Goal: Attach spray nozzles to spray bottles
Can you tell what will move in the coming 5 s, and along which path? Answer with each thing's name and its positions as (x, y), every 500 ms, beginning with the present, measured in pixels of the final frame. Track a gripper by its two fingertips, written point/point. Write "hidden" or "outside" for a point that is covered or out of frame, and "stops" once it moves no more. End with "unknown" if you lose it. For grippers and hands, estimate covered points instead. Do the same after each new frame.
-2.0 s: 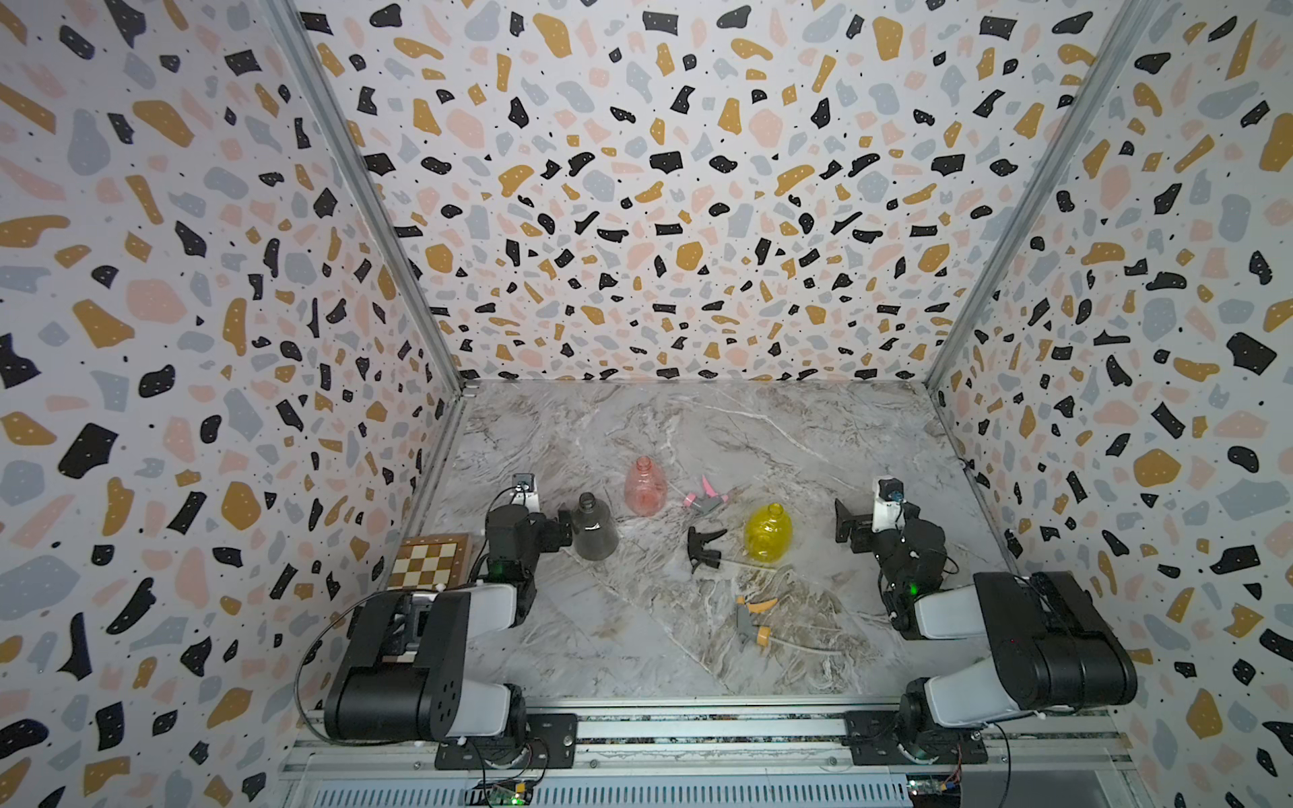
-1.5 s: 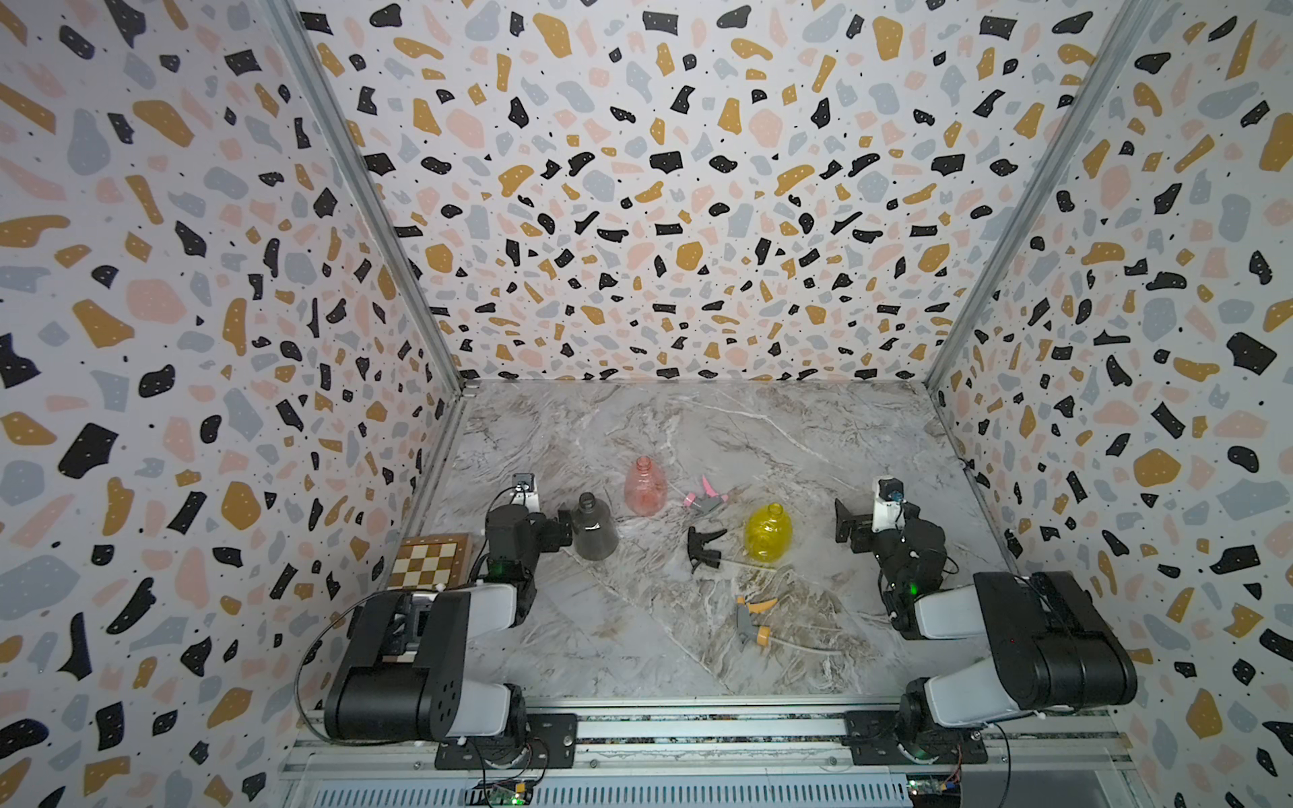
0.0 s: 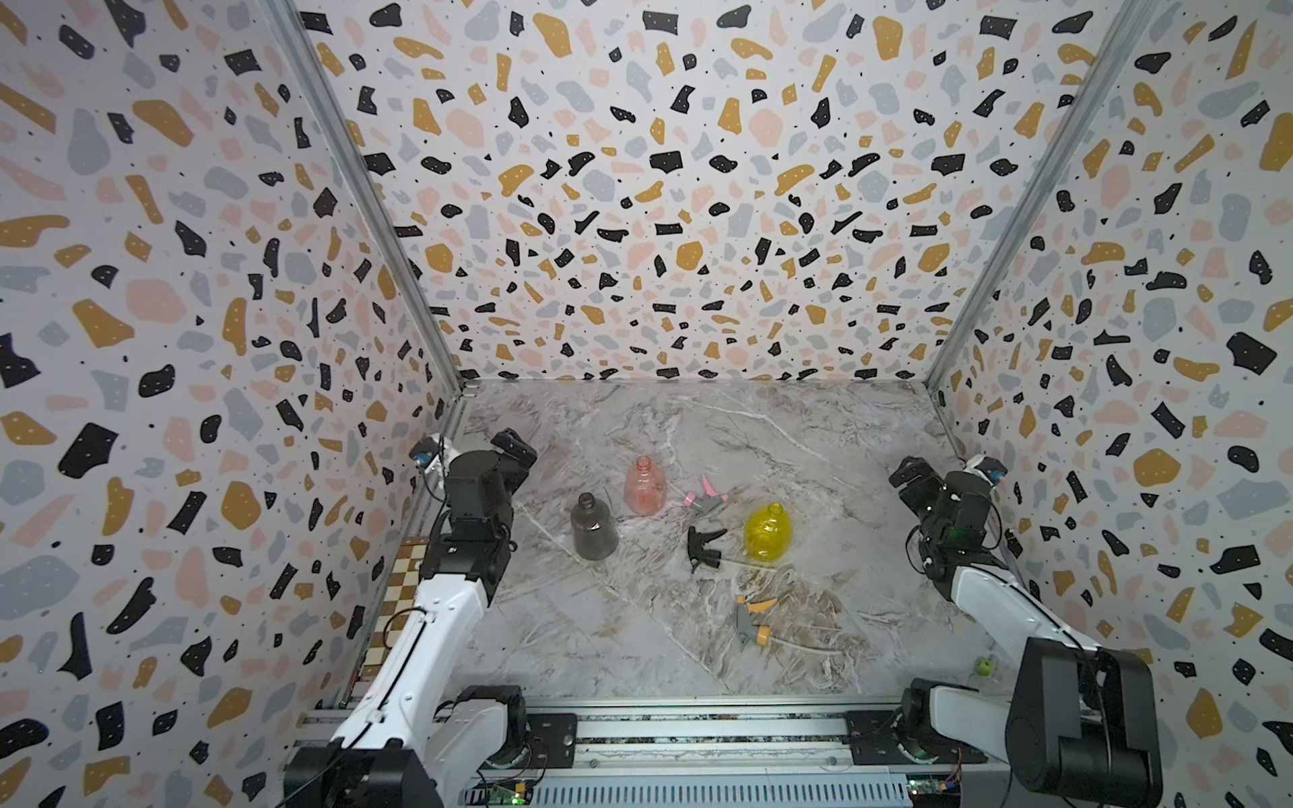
smoky gray translucent bottle: (594, 527) (594, 527) (594, 527) (594, 527) (596, 528) (604, 532) (612, 535) (691, 507) (712, 542) (724, 568) (714, 575)
robot's left gripper: (477, 473)/(510, 432) (495, 458)/(529, 421) (495, 495)/(533, 460) (493, 502)/(533, 468) (494, 507)/(535, 472) (496, 507)/(537, 472) (515, 499)/(553, 467) (598, 484)/(626, 471) (661, 501)/(681, 517) (697, 537)/(703, 573) (707, 560)/(709, 603)
robot's right gripper: (908, 459)/(942, 495) (776, 445)/(819, 447) (605, 500)/(627, 476) (578, 507)/(597, 485) (577, 509)/(593, 491) (577, 508)/(588, 494) (602, 510)/(613, 496) (711, 474)/(723, 464) (738, 509)/(742, 497) (753, 530)/(753, 517) (738, 535)/(736, 521)

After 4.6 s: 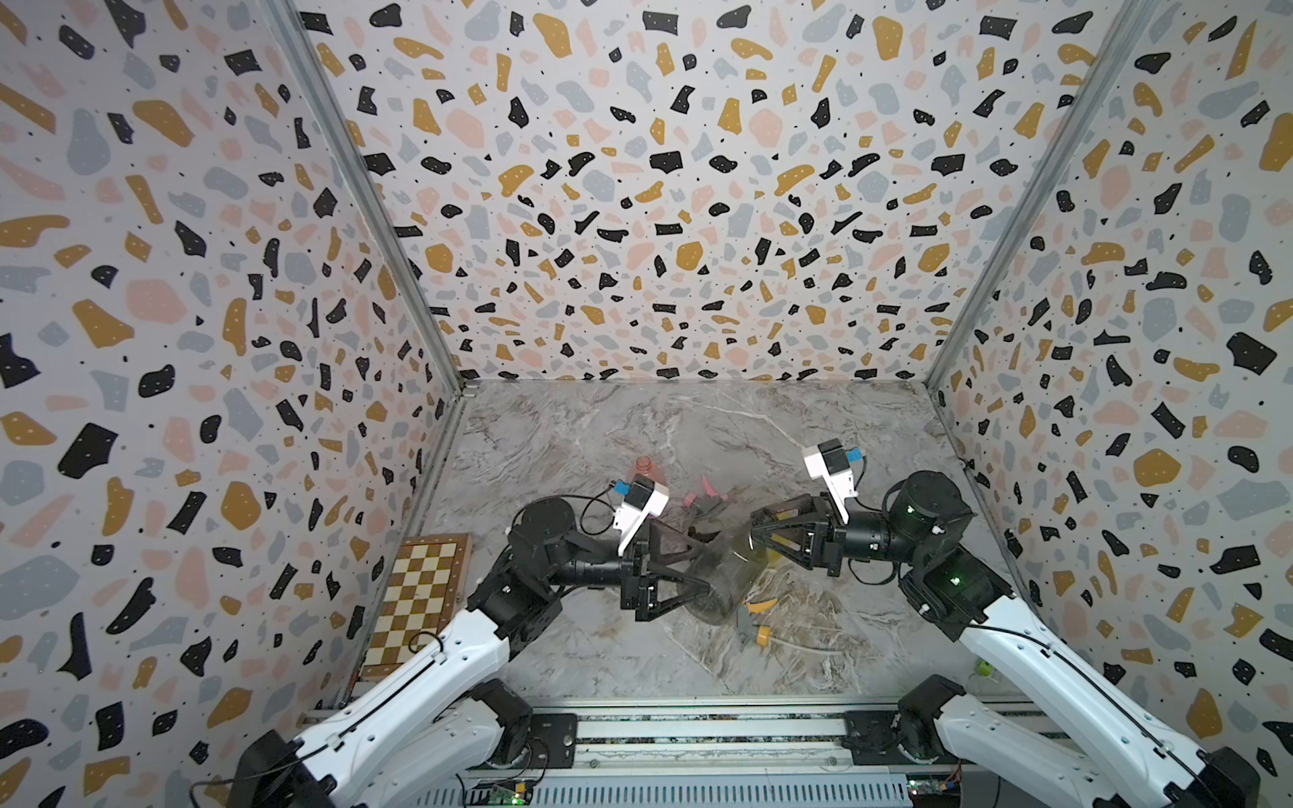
smoky gray translucent bottle: (727, 572) (711, 576) (699, 558) (697, 551) (695, 550) (691, 547) (655, 505) (618, 497) (613, 502) stops
robot's left gripper: (703, 549)/(706, 589) (707, 562)/(709, 606) (708, 565)/(708, 611) (708, 566)/(709, 612) (707, 568)/(709, 606) (701, 564)/(705, 604) (662, 517)/(685, 554) (624, 510)/(658, 538) (618, 513)/(653, 541) stops
robot's right gripper: (753, 531)/(752, 519) (732, 532)/(729, 518) (720, 511)/(717, 497) (716, 508)/(713, 493) (716, 508)/(713, 492) (737, 499)/(741, 464) (718, 526)/(737, 512) (699, 560)/(723, 543) (703, 565)/(727, 547) (689, 581)/(711, 564) (687, 567)/(711, 553)

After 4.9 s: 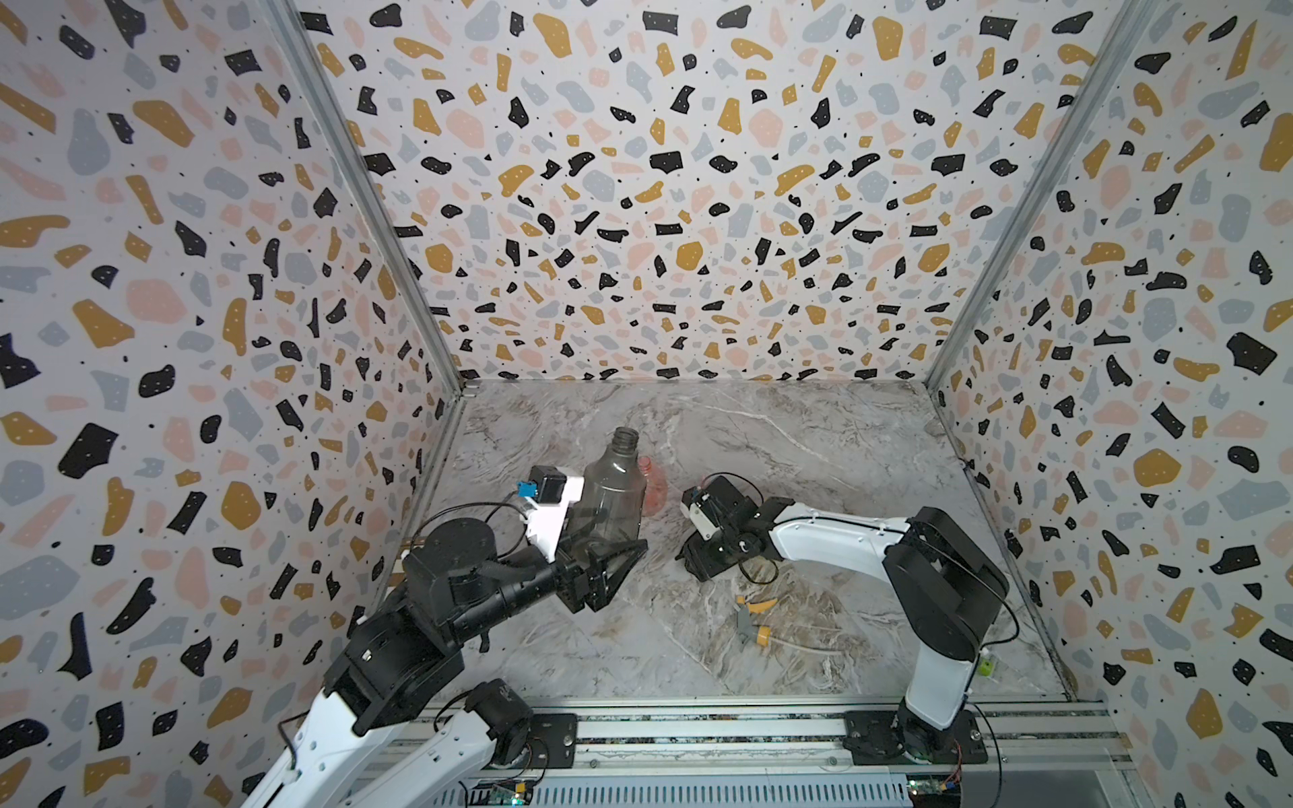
smoky gray translucent bottle: (608, 507) (608, 509) (611, 509) (635, 508) (664, 516) (698, 540) (712, 556) (713, 561) (709, 557) (699, 547) (696, 547)
black spray nozzle: (705, 545) (705, 545) (701, 538) (715, 499) (750, 450) (779, 401) (768, 382) (750, 389) (735, 407) (716, 443) (727, 447)
robot's left gripper: (611, 515)/(646, 544) (611, 516)/(647, 546) (612, 516)/(648, 545) (626, 514)/(661, 541) (671, 527)/(694, 561) (705, 543)/(723, 586) (721, 552)/(734, 602) (723, 553)/(736, 605) (722, 551)/(734, 604) (712, 533)/(728, 587) (709, 536)/(726, 588)
robot's right gripper: (687, 568)/(711, 554) (684, 562)/(706, 549) (687, 558)/(700, 550) (704, 490)/(716, 481) (758, 458)/(766, 452) (788, 415)/(793, 405) (788, 401)/(786, 385) (763, 414)/(760, 396) (754, 424)/(750, 405) (731, 464)/(728, 446) (731, 483)/(729, 462)

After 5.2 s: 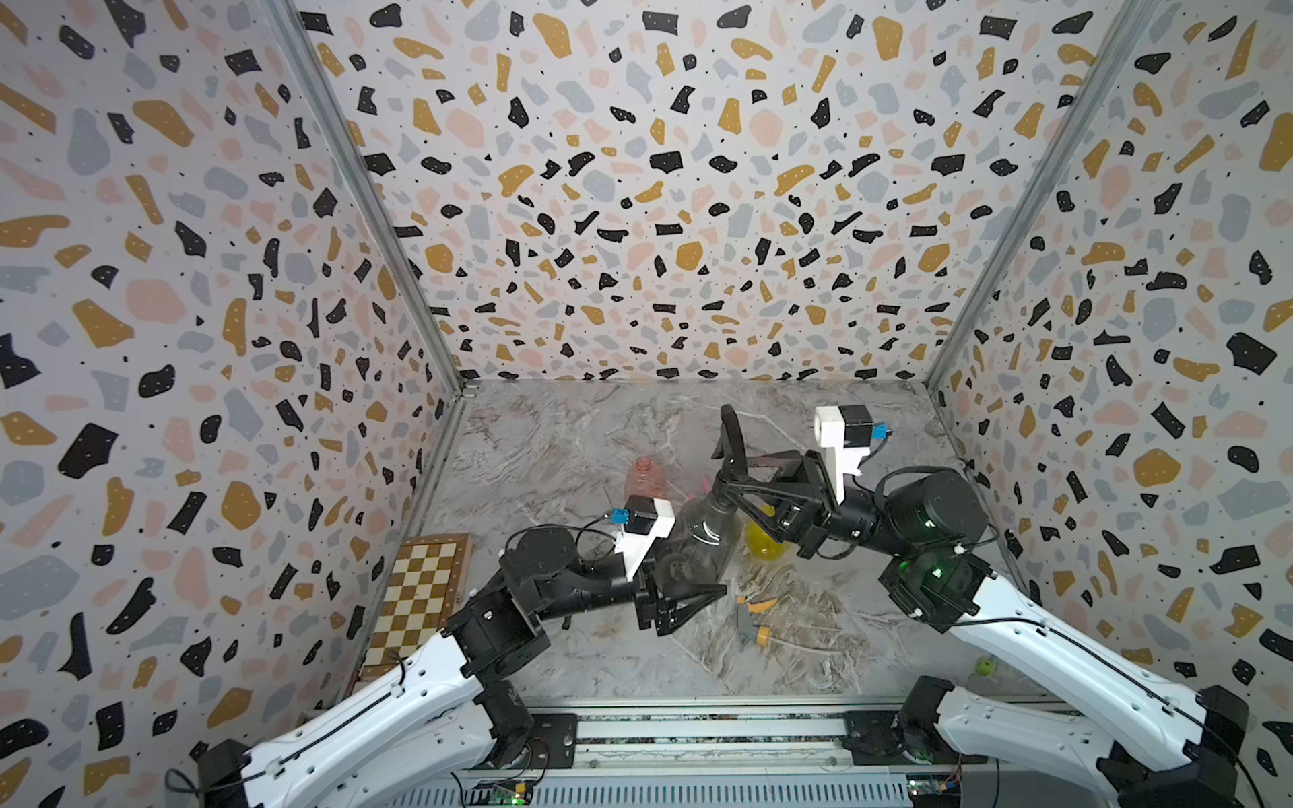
black spray nozzle: (731, 448) (728, 450) (724, 464) (737, 479) (743, 489) (750, 495) (755, 497) (756, 499) (753, 502) (746, 495) (741, 484)
robot's right gripper: (726, 484)/(725, 465) (724, 499)/(724, 475) (737, 520)/(737, 474) (765, 496)/(768, 437) (766, 497)/(769, 441) (764, 501)/(761, 466) (763, 488)/(761, 474) (752, 486)/(751, 476) (751, 501)/(750, 492) (735, 495)/(737, 488) (720, 511)/(727, 495)

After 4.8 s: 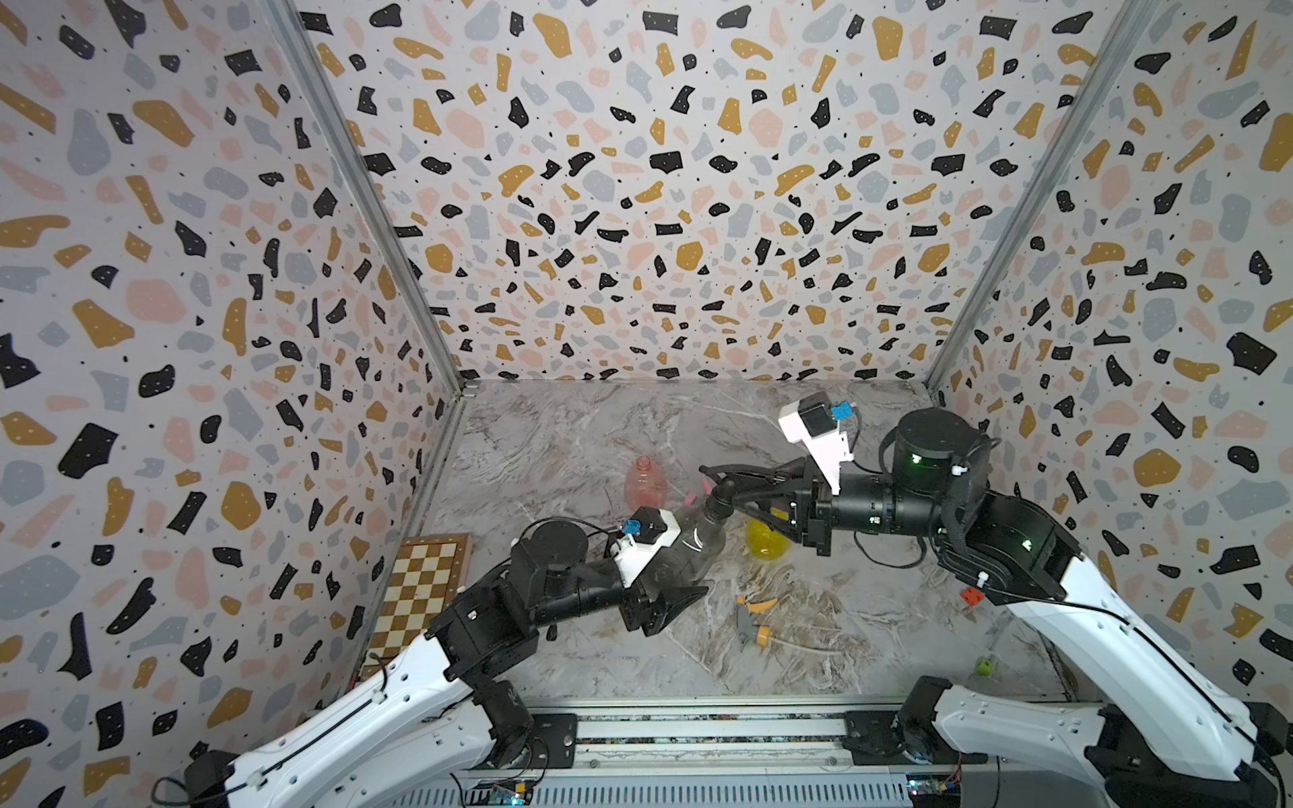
smoky gray translucent bottle: (685, 547) (689, 544) (693, 543) (693, 543) (693, 542) (691, 537) (689, 529) (687, 523) stops
black spray nozzle: (741, 487) (741, 479) (746, 479) (746, 481) (744, 481) (743, 478) (743, 474) (742, 470) (744, 466) stops
robot's left gripper: (681, 541)/(706, 591) (688, 531)/(712, 582) (693, 529)/(715, 582) (694, 529)/(716, 583) (695, 532)/(717, 585) (687, 525)/(714, 572) (672, 519)/(707, 559) (661, 512)/(700, 549) (668, 509)/(707, 545) (674, 503)/(714, 540) (680, 502)/(720, 540)
robot's right gripper: (730, 500)/(734, 489) (720, 511)/(731, 484) (730, 509)/(738, 468) (731, 499)/(735, 476) (727, 497)/(731, 480) (724, 489)/(731, 476) (718, 480)/(729, 473) (721, 475)/(732, 472) (716, 465)/(738, 459) (718, 455)/(745, 446) (716, 459)/(744, 443)

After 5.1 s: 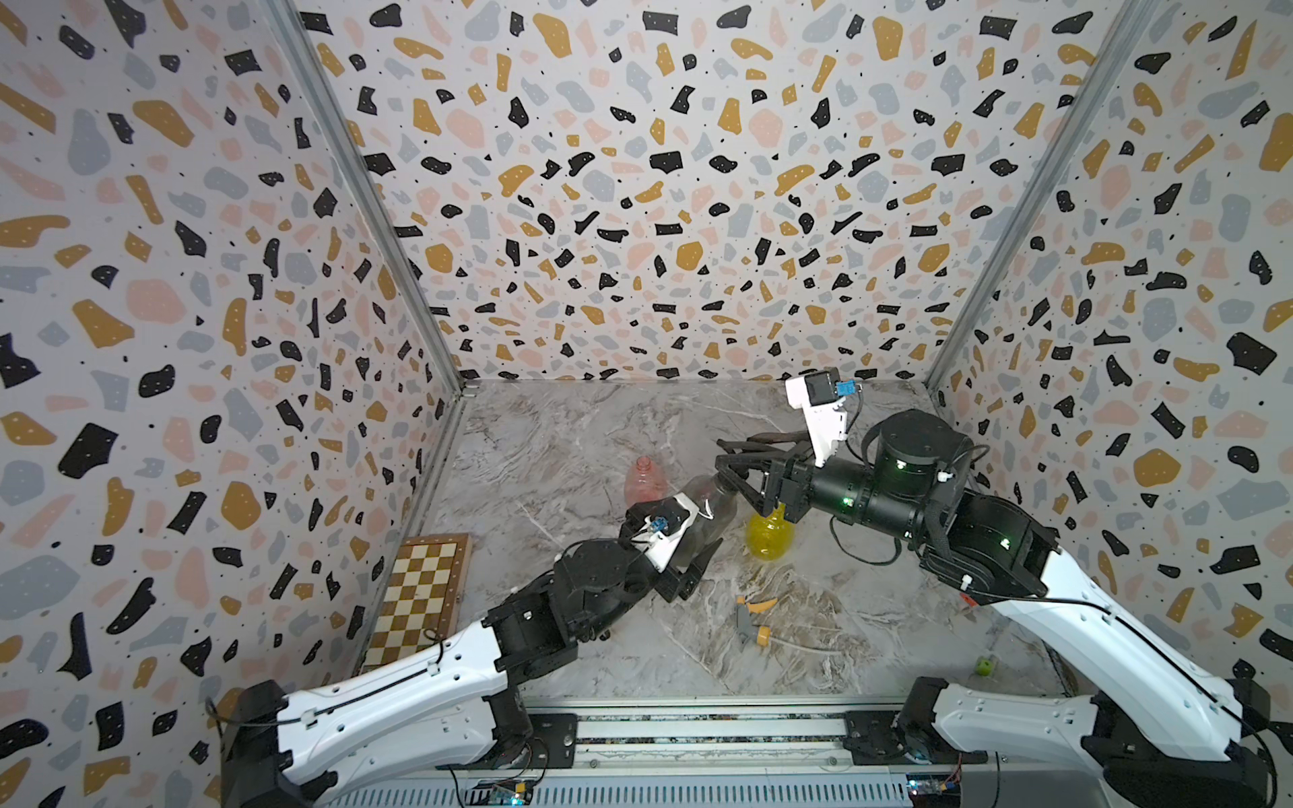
smoky gray translucent bottle: (693, 519) (691, 521) (684, 517) (676, 513) (668, 510) (670, 522) (679, 545) stops
black spray nozzle: (743, 461) (743, 463) (733, 460) (711, 454) (681, 446) (673, 454) (684, 479) (693, 487) (701, 491) (699, 491) (691, 487)
robot's left gripper: (681, 503)/(721, 542) (681, 498)/(719, 538) (675, 496)/(714, 534) (672, 496)/(711, 534) (666, 494)/(701, 532) (674, 503)/(702, 543) (698, 532)/(710, 583) (706, 544)/(714, 594) (706, 545)/(715, 596) (705, 545)/(714, 595) (693, 534)/(709, 584)
robot's right gripper: (717, 461)/(745, 444) (716, 480)/(742, 455) (716, 491)/(744, 464) (682, 527)/(708, 490) (660, 543)/(685, 496) (707, 539)/(720, 497) (712, 525)/(722, 479) (698, 525)/(702, 479) (691, 520)/(695, 482) (692, 512)/(694, 490) (683, 509)/(687, 488)

